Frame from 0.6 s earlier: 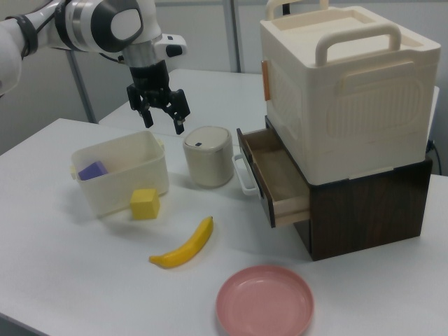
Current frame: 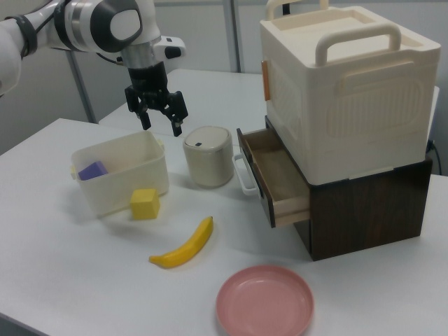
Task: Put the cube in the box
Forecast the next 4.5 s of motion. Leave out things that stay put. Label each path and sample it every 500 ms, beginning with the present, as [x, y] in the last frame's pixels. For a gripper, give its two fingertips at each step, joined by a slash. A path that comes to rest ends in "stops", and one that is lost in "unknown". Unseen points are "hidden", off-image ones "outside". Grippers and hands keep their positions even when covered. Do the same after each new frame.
gripper: [178, 135]/[149, 129] [176, 138]/[147, 132] [174, 152]/[142, 151] [163, 175]/[131, 177] [159, 191]/[127, 195] [155, 205]/[124, 210] [154, 205]/[134, 208] [158, 157]/[136, 159] [121, 147]/[99, 149] [130, 143]/[98, 145]

